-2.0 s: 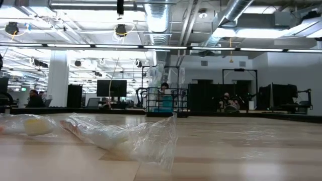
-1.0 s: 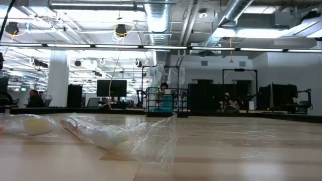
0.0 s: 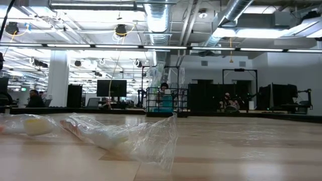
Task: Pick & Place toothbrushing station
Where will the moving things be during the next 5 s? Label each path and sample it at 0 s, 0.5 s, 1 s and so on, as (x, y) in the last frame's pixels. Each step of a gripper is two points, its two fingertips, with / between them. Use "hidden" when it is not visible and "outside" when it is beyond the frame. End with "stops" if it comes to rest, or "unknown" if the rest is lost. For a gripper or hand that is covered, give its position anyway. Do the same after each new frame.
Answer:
wrapped purple toothbrush: hidden hidden (190, 49) (187, 57) (181, 65) (176, 69) (174, 79) (174, 86) stops
robot's left gripper: outside outside outside (154, 7)/(156, 1) (153, 16)/(156, 11) (153, 16)/(156, 11) (153, 16)/(156, 11) (153, 16)/(156, 12) (153, 23)/(155, 18) stops
robot's right gripper: outside outside (194, 18)/(194, 18) (180, 46)/(180, 46) (181, 48)/(181, 48) (174, 52)/(174, 52) (174, 57)/(174, 57) (169, 69)/(169, 69) (167, 71)/(167, 71) (166, 63)/(169, 66) (171, 38)/(175, 44)

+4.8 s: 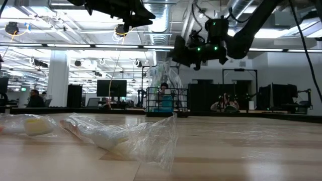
wrapped orange toothbrush: (13, 125) (13, 125) (13, 125) (13, 125) (13, 125) (13, 125) (13, 125) (13, 125) (17, 125) hidden (155, 27)
robot's left gripper: (153, 22)/(155, 18) (154, 23)/(155, 18) (155, 11)/(157, 5) outside (105, 28)/(105, 21) (42, 56)/(23, 35) (51, 112)/(27, 97) (36, 133)/(7, 121) (23, 130)/(21, 128) outside (158, 16)/(158, 16)
robot's right gripper: (167, 56)/(171, 60) outside/(191, 5) outside outside outside outside outside outside outside outside outside

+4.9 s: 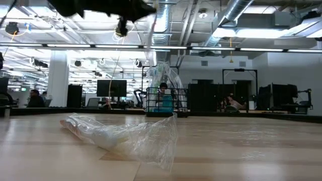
wrapped orange toothbrush: (153, 24) (164, 39) (176, 54) (179, 62) (181, 68) (182, 73) (183, 76) (184, 79) (186, 85) stops
wrapped green toothbrush: (156, 85) (156, 85) (156, 85) (156, 85) (156, 85) (156, 85) (156, 85) (156, 85) (156, 84) (157, 73) (148, 74)
robot's left gripper: (155, 10)/(155, 10) (175, 27)/(175, 27) (178, 38)/(178, 38) (178, 44)/(178, 44) (182, 42)/(182, 42) (185, 58)/(185, 58) (186, 61)/(186, 61) (187, 65)/(189, 63) (186, 62)/(190, 58) (185, 43)/(188, 38) (185, 43)/(188, 39)

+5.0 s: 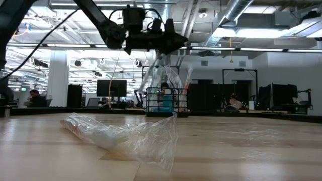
wrapped green toothbrush: (148, 74) (147, 81) (114, 98) (82, 113) (82, 113) (82, 113) (82, 113) (90, 92) (109, 55) (139, 54) (148, 65)
robot's left gripper: (185, 43)/(188, 39) (185, 35)/(185, 34) (179, 19)/(179, 19) (156, 38)/(158, 35) (114, 65)/(114, 62) (97, 96)/(93, 96) (101, 111)/(97, 111) (104, 110)/(104, 110) (127, 25)/(127, 25) (134, 32)/(134, 32) (146, 43)/(146, 43)

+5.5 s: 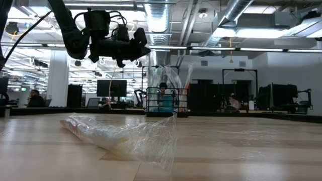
wrapped green toothbrush: (150, 73) (153, 80) (155, 83) stops
robot's left gripper: (150, 51)/(150, 51) (156, 67)/(156, 66) (154, 62)/(158, 58) (151, 56)/(156, 51) (144, 39)/(144, 30) (89, 69)/(80, 56) (76, 103)/(59, 96) (72, 121)/(51, 115) (75, 129)/(72, 128) (168, 28)/(168, 27) outside

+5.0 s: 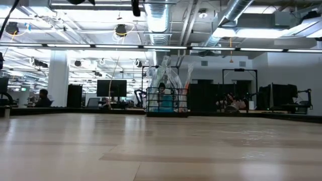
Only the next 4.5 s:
wrapped red toothbrush: hidden hidden hidden hidden hidden (200, 10) (194, 26) (184, 51) (178, 75) (182, 83)
robot's left gripper: outside outside outside outside outside (180, 12)/(184, 4) (163, 40)/(167, 36) (162, 40)/(164, 37) (162, 39)/(164, 35) (163, 38)/(164, 34)
robot's right gripper: outside outside outside outside outside outside (193, 15)/(193, 15) (191, 49)/(191, 49) (175, 53)/(175, 53) (178, 54)/(178, 54)

